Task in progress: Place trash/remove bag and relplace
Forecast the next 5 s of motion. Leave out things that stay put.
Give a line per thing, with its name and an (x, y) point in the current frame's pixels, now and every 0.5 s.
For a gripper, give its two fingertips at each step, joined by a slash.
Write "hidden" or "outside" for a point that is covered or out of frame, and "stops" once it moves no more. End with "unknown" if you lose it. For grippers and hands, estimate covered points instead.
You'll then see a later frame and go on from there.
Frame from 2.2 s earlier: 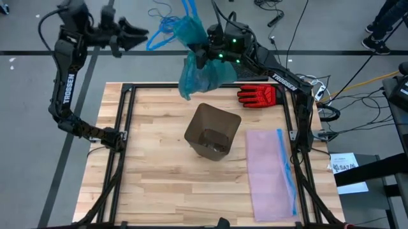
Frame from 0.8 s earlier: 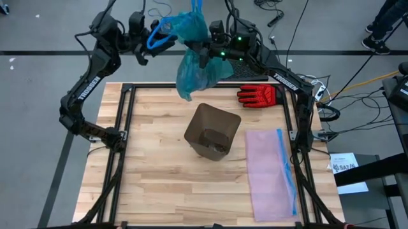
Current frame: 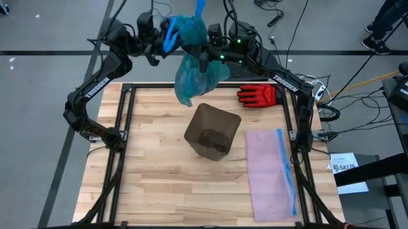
teal filled trash bag: (198, 64) (199, 65) (196, 65) (190, 67) (186, 78) (172, 88) (161, 94) (157, 98) stops
robot's left gripper: (186, 33)/(183, 41) (192, 33)/(192, 34) (186, 24)/(186, 24) (183, 27)/(183, 27) (179, 39)/(179, 39) (164, 56)/(164, 56) (156, 74)/(156, 74) (139, 75)/(139, 75) (142, 78)/(144, 80) (135, 59)/(143, 63) (152, 59)/(152, 59)
robot's right gripper: (183, 46)/(183, 46) (183, 49)/(183, 49) (184, 55)/(185, 54) (184, 62)/(191, 55) (191, 61)/(198, 54) (195, 57)/(202, 49) (197, 56)/(203, 48) (199, 55)/(205, 47) (199, 55)/(205, 47) (198, 55)/(205, 47) (206, 52)/(208, 48)

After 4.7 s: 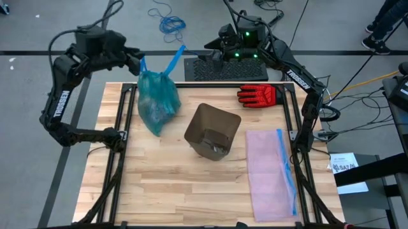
robot's left gripper: (140, 51)/(145, 54) (167, 77)/(167, 77) (169, 96)/(169, 96) (160, 99)/(160, 99) (165, 91)/(165, 91) (163, 63)/(163, 63) (153, 42)/(153, 42) (152, 42)/(152, 42) (156, 43)/(156, 43) stops
robot's right gripper: (199, 55)/(205, 47) (214, 56)/(214, 56) (232, 77)/(232, 77) (238, 81)/(238, 81) (238, 81)/(238, 81) (244, 92)/(244, 92) (249, 139)/(249, 139) (267, 185)/(267, 185) (280, 187)/(289, 184) (280, 182)/(291, 180) (269, 185)/(269, 185)

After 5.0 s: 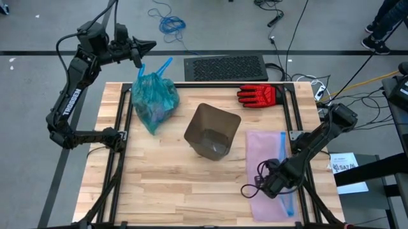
pink trash bag with blue drawstring: (270, 176) (262, 171) (241, 144) (236, 104) (224, 96) (221, 85) (221, 77) (224, 77) (228, 81) (224, 99) (247, 102)
robot's left gripper: (156, 43)/(156, 43) (156, 43)/(156, 43) (155, 43)/(155, 43) (155, 41)/(155, 41) (156, 71)/(156, 71) (159, 103)/(159, 103) (182, 112)/(182, 112) (194, 106)/(194, 106) (196, 103)/(196, 103) (199, 111)/(199, 111) (219, 123)/(219, 123)
robot's right gripper: (270, 185)/(271, 185) (243, 158)/(243, 158) (235, 109)/(235, 109) (235, 64)/(235, 64) (228, 56)/(228, 56) (228, 42)/(228, 42) (230, 38)/(230, 38) (232, 48)/(232, 48) (237, 71)/(237, 71) (233, 83)/(233, 83) (234, 74)/(234, 74)

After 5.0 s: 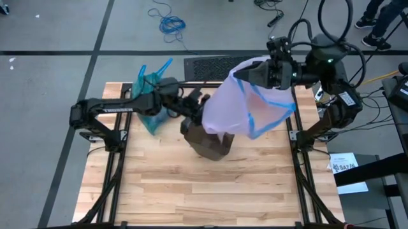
pink trash bag with blue drawstring: (247, 102) (239, 106) (218, 112) (228, 115) (223, 119) (219, 124) (235, 115) (232, 108) (232, 112) (235, 116) (246, 117)
robot's left gripper: (219, 123)/(219, 123) (212, 129)/(212, 129) (196, 128)/(196, 128) (196, 130)/(196, 130) (180, 127)/(180, 127) (194, 125)/(194, 125) (214, 132)/(214, 132) (217, 120)/(217, 120) (206, 112)/(206, 112) (209, 130)/(209, 130) (215, 128)/(215, 128)
robot's right gripper: (234, 74)/(234, 74) (232, 81)/(232, 81) (224, 96)/(224, 96) (234, 102)/(234, 102) (241, 105)/(241, 105) (242, 103)/(242, 103) (245, 91)/(245, 91) (241, 94)/(241, 94) (239, 94)/(239, 94) (238, 86)/(238, 86) (238, 84)/(238, 84)

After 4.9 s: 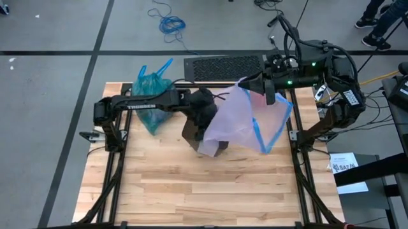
pink trash bag with blue drawstring: (247, 119) (243, 109) (245, 114) (239, 108) (226, 103) (222, 104) (225, 109) (228, 113) (225, 114) (224, 117) (223, 134)
brown plastic bin: (210, 129) (208, 122) (206, 120) (204, 118) (203, 118) (203, 117) (203, 117) (202, 116) (205, 117) (207, 121) (209, 142)
robot's left gripper: (214, 131)/(214, 131) (217, 120)/(217, 120) (215, 126)/(215, 126) (208, 105)/(208, 105) (200, 76)/(200, 76) (205, 84)/(205, 84) (209, 113)/(209, 113) (214, 117)/(214, 117) (208, 104)/(208, 104) (209, 116)/(209, 116) (214, 109)/(214, 109)
robot's right gripper: (238, 84)/(238, 84) (238, 84)/(238, 84) (238, 84)/(238, 84) (238, 85)/(238, 85) (237, 106)/(237, 106) (234, 109)/(234, 109) (238, 107)/(238, 107) (239, 106)/(239, 106) (238, 107)/(238, 107) (225, 106)/(225, 106) (225, 105)/(225, 105)

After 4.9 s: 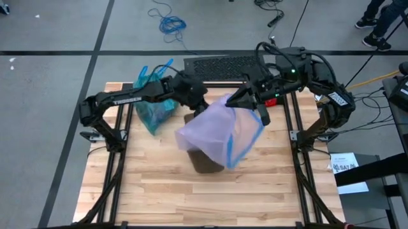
pink trash bag with blue drawstring: (222, 132) (224, 142) (224, 150) (223, 151) (221, 146) (220, 144) (218, 142) (217, 140) (225, 133) (230, 132) (230, 140)
brown plastic bin: (209, 141) (207, 148) (206, 153) (206, 153) (206, 153) (206, 153) (206, 153) (206, 153) (206, 154) (209, 156) (210, 156)
robot's left gripper: (214, 112)/(214, 112) (212, 99)/(212, 99) (198, 113)/(198, 113) (173, 119)/(173, 119) (166, 145)/(166, 145) (184, 151)/(184, 151) (193, 138)/(193, 138) (168, 149)/(168, 149) (200, 153)/(200, 153) (206, 150)/(206, 150) (181, 132)/(181, 132)
robot's right gripper: (225, 105)/(225, 105) (226, 109)/(226, 109) (217, 123)/(217, 123) (209, 123)/(209, 123) (206, 113)/(206, 113) (204, 109)/(204, 109) (204, 108)/(204, 108) (204, 107)/(204, 107) (204, 104)/(204, 104) (204, 108)/(204, 108) (207, 131)/(207, 131)

